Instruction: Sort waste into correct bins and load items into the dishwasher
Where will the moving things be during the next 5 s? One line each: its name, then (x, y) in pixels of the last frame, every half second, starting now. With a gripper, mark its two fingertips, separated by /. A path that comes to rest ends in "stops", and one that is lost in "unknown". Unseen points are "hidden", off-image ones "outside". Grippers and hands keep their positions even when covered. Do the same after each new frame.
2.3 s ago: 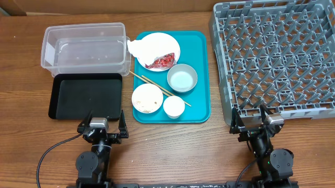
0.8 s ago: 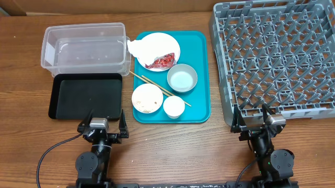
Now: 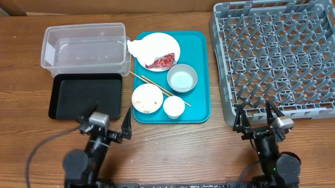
crumpled white napkin: (143, 50) (143, 50) (144, 51) (145, 53) (149, 55) (153, 56) (156, 40) (123, 25) (100, 42) (99, 54) (98, 54)
robot's left gripper: (99, 100)/(129, 107) (102, 53)/(131, 59) (130, 34)/(153, 43) (144, 33)/(165, 43) (149, 50)/(168, 59) (158, 55)/(158, 55) (156, 35)/(156, 35) (115, 24)/(115, 24) (91, 43)/(114, 40) (117, 34)/(138, 39) (155, 50)/(170, 61)
robot's right gripper: (240, 104)/(267, 100) (242, 86)/(271, 84) (228, 73)/(256, 74) (225, 80)/(252, 81) (225, 82)/(252, 83) (225, 82)/(252, 83) (225, 82)/(252, 83) (226, 83)/(252, 84) stops

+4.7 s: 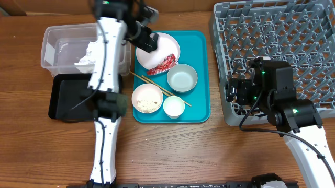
red wrapper: (162, 65) (162, 65) (161, 65) (159, 64) (160, 64) (161, 63) (163, 57) (132, 20) (106, 37) (95, 54) (93, 53)
robot's left gripper: (141, 42)/(159, 51) (156, 51)/(170, 60) (159, 60)/(166, 65) (161, 59)/(161, 59) (140, 44)/(156, 50) (146, 62)/(158, 69) (155, 65)/(155, 65) (139, 39)/(139, 39) (96, 51)/(99, 47) (99, 43)/(112, 28) (128, 26)/(145, 22)

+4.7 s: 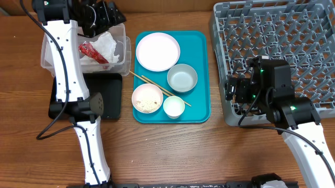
white cup: (174, 107) (174, 107) (174, 107) (174, 106) (174, 99) (173, 84) (172, 70) (172, 65) (178, 66) (183, 66) (185, 64)
robot's left gripper: (111, 28)/(127, 20) (145, 46)/(164, 46) (159, 97)/(167, 99) (163, 101)/(168, 102) (171, 104)/(171, 104) (165, 77)/(165, 77) (165, 72)/(165, 72) (165, 71)/(165, 71) (172, 72)/(172, 72) stops
robot's right gripper: (225, 84)/(252, 85) (225, 86)/(252, 88) (225, 87)/(252, 88) (225, 86)/(252, 87) (220, 85)/(246, 85) (192, 79)/(205, 74) (178, 78)/(185, 67) (188, 67)/(198, 58) (191, 70)/(196, 56) (188, 77)/(188, 63) (183, 74)/(184, 64)

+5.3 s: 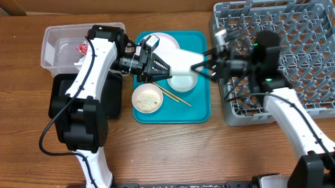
white cup: (186, 63) (223, 78) (245, 95) (247, 103) (244, 106) stops
pale pink bowl: (147, 98) (147, 98) (147, 98) (147, 98) (147, 98) (147, 98) (147, 98) (146, 101) (127, 88) (106, 92) (94, 87)
rice: (148, 102) (148, 102) (148, 102) (148, 102) (148, 102) (148, 102) (148, 102) (147, 105) (126, 92) (102, 99) (92, 102)
robot's left gripper: (172, 74)/(173, 71) (144, 51)/(148, 49) (121, 45)/(133, 45) (118, 45)/(133, 45) (115, 52)/(132, 52) (161, 99)/(173, 101) (159, 102)/(166, 104) (159, 106)/(159, 106) (141, 87)/(141, 87) (112, 89)/(112, 89) (93, 83)/(93, 83)
robot's right gripper: (194, 66)/(195, 59) (227, 67)/(234, 73) (251, 95)/(265, 104) (235, 97)/(254, 105) (239, 65)/(265, 76) (240, 63)/(266, 73) (239, 64)/(266, 75) (239, 63)/(265, 74) (238, 64)/(264, 75) stops

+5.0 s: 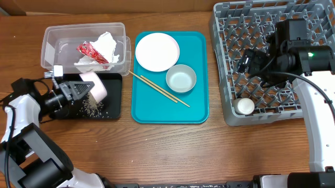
pale pink bowl: (94, 87) (93, 80) (94, 83) (118, 90) (141, 96) (157, 101) stops
wooden chopstick: (153, 87) (153, 87) (153, 87) (153, 87) (153, 87) (153, 86) (159, 81) stops
robot's left gripper: (93, 83)/(93, 83) (88, 77)/(88, 77) (88, 77)/(88, 77) (101, 77)/(101, 77) (152, 94)/(152, 94) (157, 99)/(160, 99) (147, 88)/(157, 89) (123, 81)/(145, 79) (105, 80)/(132, 74) stops
robot's right gripper: (238, 66)/(264, 77) (238, 68)/(264, 79) (238, 69)/(264, 80) (238, 70)/(265, 81) (238, 70)/(265, 80) (238, 70)/(265, 80) (213, 59)/(236, 66) (189, 75)/(204, 79) (194, 85)/(202, 87) (200, 83)/(200, 83) outside

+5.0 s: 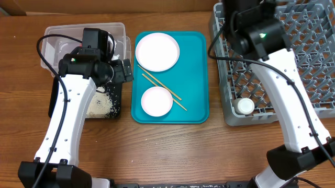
light grey bowl: hidden (256, 4) (245, 14) (239, 12) (248, 12) (246, 12) (242, 14) (237, 19) (231, 29) hidden (229, 34)
robot's right gripper: outside (265, 0)/(265, 0) (252, 11)/(253, 11) (248, 8)/(248, 8) (255, 11)/(255, 11) (254, 13)/(254, 13) (254, 14)/(254, 14) (242, 20)/(247, 18) (226, 23)/(236, 18) (186, 41)/(212, 35) (170, 86)/(184, 85)

